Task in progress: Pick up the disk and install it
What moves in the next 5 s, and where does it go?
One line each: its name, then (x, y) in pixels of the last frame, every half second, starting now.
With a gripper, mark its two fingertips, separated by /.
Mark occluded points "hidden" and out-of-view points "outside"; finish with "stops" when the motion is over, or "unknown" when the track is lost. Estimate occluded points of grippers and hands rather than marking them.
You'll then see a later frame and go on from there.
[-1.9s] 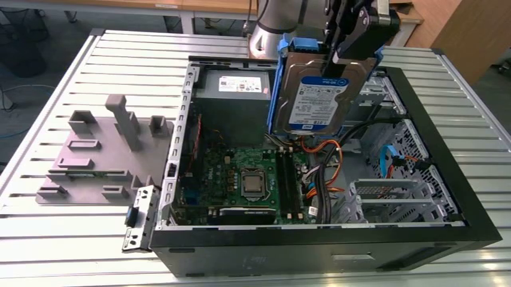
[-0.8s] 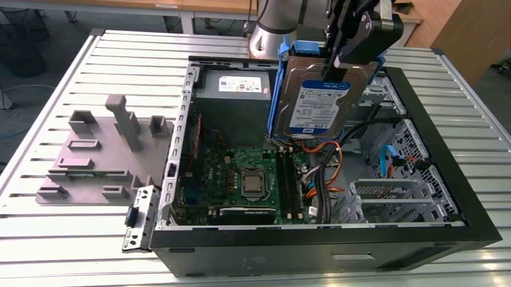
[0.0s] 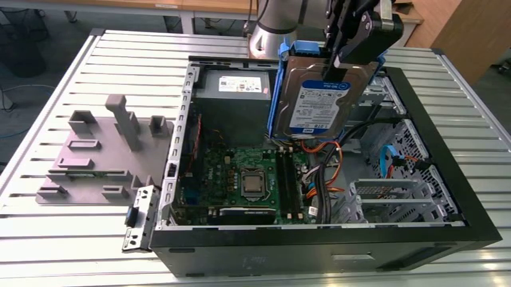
hard disk in blue caddy: (321, 92) (321, 93) (322, 95) (323, 98) (324, 101) (325, 103) (325, 105) stops
gripper: (329, 65)/(332, 78) (329, 65)/(332, 79) (329, 67)/(333, 81) (330, 69)/(334, 84) (331, 72)/(335, 86) (332, 74)/(336, 89) (332, 76)/(336, 91) (333, 78)/(337, 93) stops

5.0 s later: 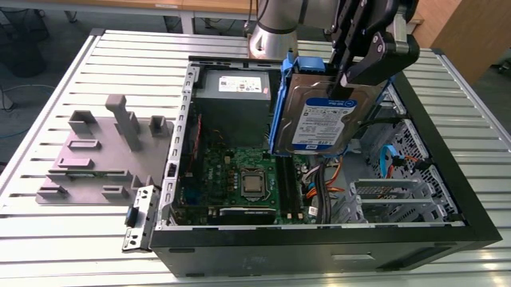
hard disk in blue caddy: (327, 108) (327, 110) (328, 114) (329, 119) (330, 123) (332, 128) (333, 133) (334, 134) (336, 134) (339, 134) (343, 134)
gripper: (334, 80)/(338, 95) (334, 81)/(338, 97) (335, 85)/(340, 101) (337, 89)/(341, 106) (338, 94)/(343, 111) (340, 99)/(345, 117) (341, 103)/(346, 121) (342, 104)/(347, 123) (343, 105)/(348, 123) (346, 105)/(351, 123) (351, 105)/(356, 123)

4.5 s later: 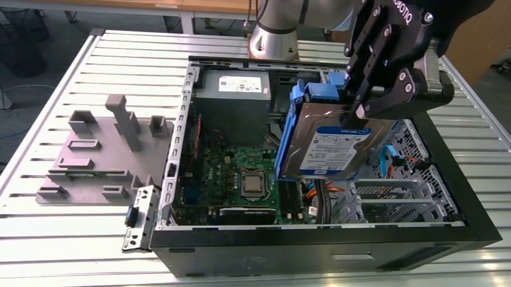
hard disk in blue caddy: (339, 134) (343, 134) (348, 134) (353, 134) (361, 134) (369, 134) (377, 134) (384, 135) (389, 135) (393, 136) (394, 136)
gripper: (346, 105)/(351, 123) (351, 105)/(356, 123) (356, 105)/(361, 123) (362, 105)/(368, 123) (371, 105)/(378, 123) (380, 105)/(387, 123) (389, 106)/(396, 124) (398, 106)/(405, 124) (404, 106)/(412, 124) (409, 107)/(417, 125) (410, 108)/(419, 126)

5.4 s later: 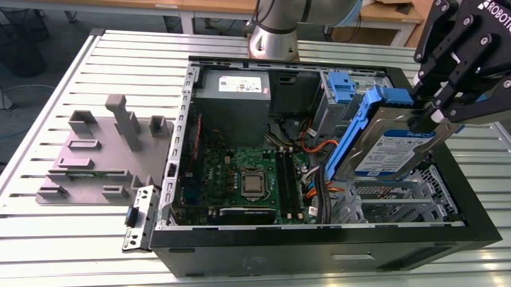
hard disk in blue caddy: (394, 136) (396, 137) (399, 139) (403, 141) (407, 143) (412, 143) (416, 145) (417, 145) (419, 146) (422, 147) (426, 147)
gripper: (411, 108)/(419, 126) (411, 108)/(420, 126) (415, 111)/(424, 129) (421, 114)/(430, 132) (426, 115)/(436, 134) (432, 116)/(442, 135) (437, 117)/(447, 135) (438, 117)/(448, 136) (441, 118)/(451, 137) (444, 120)/(454, 139) (450, 121)/(461, 140)

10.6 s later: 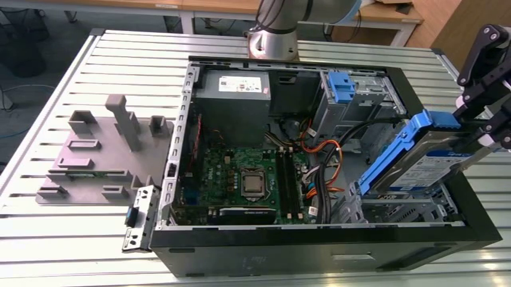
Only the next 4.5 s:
gripper: (451, 128)/(462, 146) (451, 128)/(461, 146) (451, 128)/(461, 146) (450, 128)/(460, 147) (450, 129)/(460, 147) (450, 129)/(460, 147) (448, 129)/(458, 148) (447, 130)/(457, 149) (445, 132)/(455, 150) (442, 136)/(451, 154)

